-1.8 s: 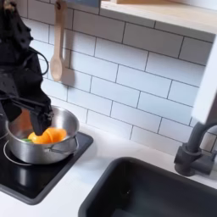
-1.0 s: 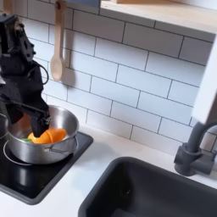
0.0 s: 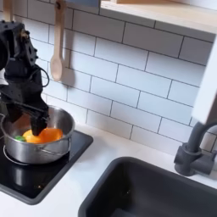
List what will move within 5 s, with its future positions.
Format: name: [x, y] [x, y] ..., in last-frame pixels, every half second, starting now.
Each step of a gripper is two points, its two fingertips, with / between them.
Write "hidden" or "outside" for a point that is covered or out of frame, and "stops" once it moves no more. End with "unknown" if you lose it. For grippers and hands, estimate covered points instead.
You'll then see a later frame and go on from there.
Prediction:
orange toy carrot with green top: [40, 136] [35, 133] [31, 131] [30, 130] [30, 130] [33, 134] [36, 138] [36, 137] [35, 137] stops
stainless steel pot: [38, 134] [34, 131] [30, 129] [28, 127] [28, 128] [31, 131] [34, 135] stops
gripper: [20, 115]/[41, 125] [20, 110]/[41, 120] [16, 102]/[38, 111] [16, 104]/[37, 113] [21, 116]/[42, 126] [28, 124]/[49, 135] [31, 126]/[52, 137] [31, 122]/[52, 133] [30, 122]/[51, 132] [25, 123]/[46, 133] [25, 129]/[43, 138]

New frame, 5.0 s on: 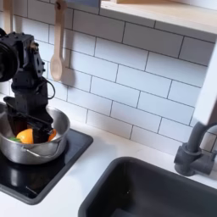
orange toy carrot with green top: [34, 136] [36, 134] [38, 133] [40, 123] [41, 120] [37, 123] [35, 124] [38, 120] [40, 117] [42, 109] [55, 121]
gripper: [25, 129]/[43, 138] [26, 129]/[41, 137] [31, 125]/[46, 131] [36, 109]/[51, 115] [39, 108]/[53, 113] [35, 108]/[50, 113] [31, 114]/[45, 119] [32, 111]/[47, 117] [37, 104]/[51, 109] [41, 92]/[56, 96] [55, 107]/[71, 112]

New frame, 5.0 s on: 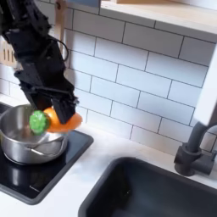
orange toy carrot with green top: [55, 121] [67, 134] [78, 146] [85, 156] [81, 162] [76, 167] [72, 176] [72, 179] [71, 178] [72, 177] [76, 178]
gripper: [55, 107]/[71, 112] [65, 122]/[83, 128] [76, 130]/[94, 137] [83, 144]/[101, 150] [80, 148]/[98, 154] [74, 153]/[92, 159] [70, 162]/[88, 168] [71, 165]/[87, 170] [63, 165]/[90, 173] [66, 149]/[93, 157] [65, 121]/[93, 129]

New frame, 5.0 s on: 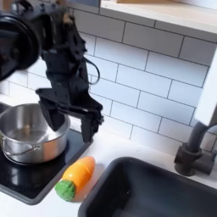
gripper: [65, 121]/[93, 129] [44, 111]/[70, 120] [29, 98]/[55, 107] [23, 96]/[48, 105] [23, 96]/[48, 105] [23, 96]/[48, 105] [23, 96]/[48, 105] [22, 95]/[48, 104] [14, 113]/[41, 123] [4, 143]/[33, 157] outside/[16, 192]

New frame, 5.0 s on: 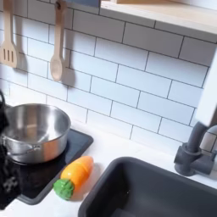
gripper: outside/[16, 192] outside/[10, 206] outside/[7, 205] outside/[9, 201] outside/[9, 201] outside/[9, 201] [2, 169]/[19, 198] [22, 192]/outside outside outside outside

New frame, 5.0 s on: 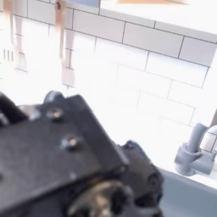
white toy microwave door: [210, 86] [210, 86] [210, 86] [210, 86] [203, 72] [194, 55] [185, 37] [177, 25] [169, 17] [163, 10] [163, 10]
gripper: outside outside outside outside outside [131, 209]/outside [113, 181]/[155, 200] [107, 162]/[147, 176] [93, 140]/[130, 150] [79, 130]/[112, 136] [74, 124]/[105, 128]

